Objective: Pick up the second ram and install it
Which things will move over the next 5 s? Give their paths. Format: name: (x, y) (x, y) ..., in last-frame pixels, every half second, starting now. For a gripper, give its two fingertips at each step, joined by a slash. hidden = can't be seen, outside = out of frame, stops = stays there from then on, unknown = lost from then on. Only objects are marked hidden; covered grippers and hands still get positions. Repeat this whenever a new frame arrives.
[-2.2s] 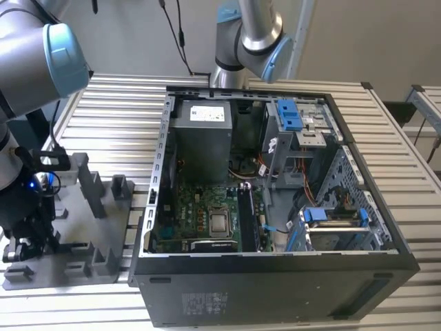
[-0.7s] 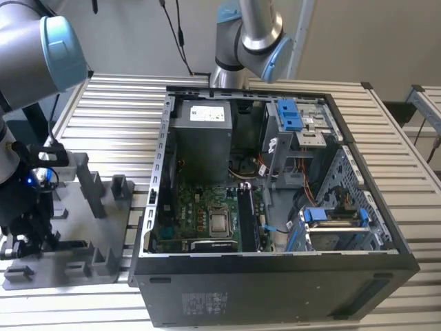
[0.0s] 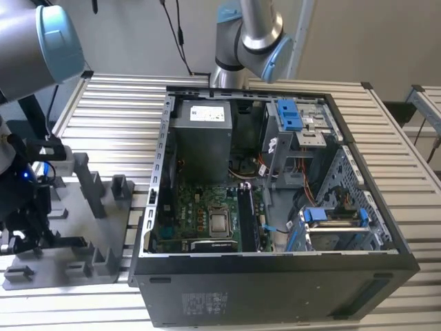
RAM stick: (49, 244) (47, 242) (45, 239) (43, 235) (40, 232) (38, 228) (35, 225) (33, 221) (30, 217) (27, 213) (24, 209)
robot gripper: (47, 245)/(48, 242) (45, 242)/(46, 239) (42, 239)/(44, 237) (40, 236)/(41, 233) (38, 232)/(39, 230) (35, 229)/(36, 226) (32, 226)/(34, 223) (30, 222)/(31, 220) (26, 218)/(28, 215) (23, 214)/(25, 211) (21, 211)/(22, 208)

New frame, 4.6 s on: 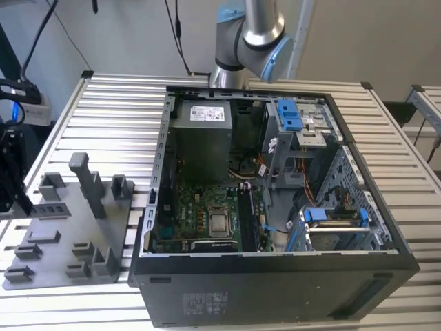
RAM stick: (26, 212) (24, 209) (21, 205) (19, 202) (16, 197) (14, 193) (10, 187) (6, 182) (2, 177) (0, 172) (0, 167)
robot gripper: (23, 213)/(24, 210) (20, 210)/(22, 207) (18, 207)/(19, 204) (15, 204)/(17, 201) (12, 200)/(14, 197) (9, 195)/(11, 192) (5, 190)/(7, 187) (1, 184)/(3, 181) outside outside outside

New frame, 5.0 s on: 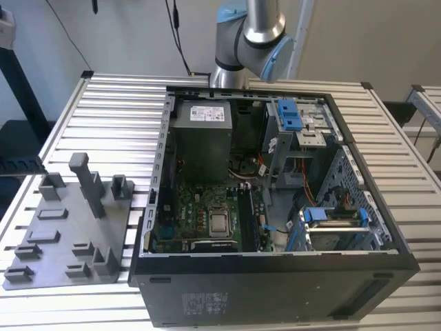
RAM stick: (0, 167) (0, 162) (0, 157) (0, 152) (0, 147) (0, 141) (0, 136) (0, 130) (0, 125) (0, 120) (0, 115)

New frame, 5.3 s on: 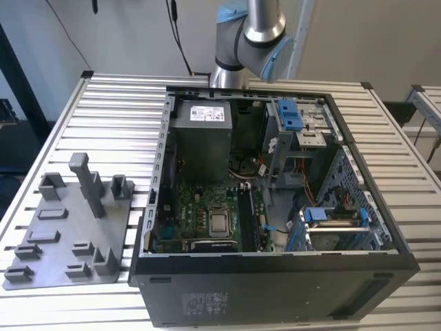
RAM stick: (0, 112) (0, 106) (0, 100) (0, 96) (0, 92) (0, 92) (0, 92) (0, 93) (0, 94) (6, 96) (20, 97)

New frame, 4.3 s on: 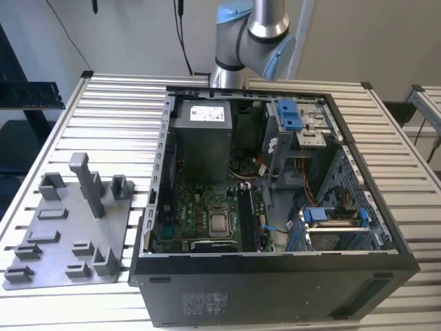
RAM stick: (0, 95) (14, 96) (29, 97) (43, 98) (58, 99) (73, 100) (87, 101) (100, 102) (112, 103) (124, 104) (137, 105)
robot gripper: outside outside outside (40, 103)/(43, 100) (52, 103)/(54, 101) (67, 104)/(69, 102) (82, 105)/(84, 103) (95, 106)/(97, 103) (107, 107)/(109, 104) (120, 108)/(122, 105) (133, 109)/(135, 106)

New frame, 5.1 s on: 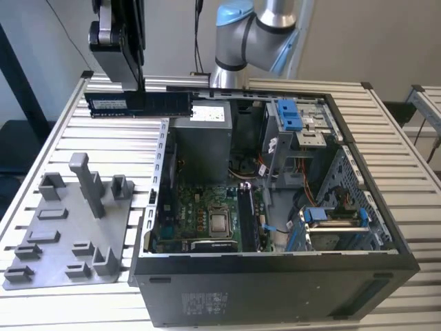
RAM stick: (140, 105) (152, 105) (164, 106) (174, 107) (183, 108) (193, 109) (203, 110) (213, 111) (223, 112) (241, 114) (256, 116)
robot gripper: (136, 109)/(137, 106) (148, 110)/(149, 107) (160, 110)/(162, 107) (170, 111)/(171, 108) (180, 112)/(181, 109) (190, 113)/(191, 110) (201, 114)/(201, 112) (212, 116)/(212, 113) (223, 117)/(223, 114) (242, 118)/(241, 115) (257, 119)/(257, 117)

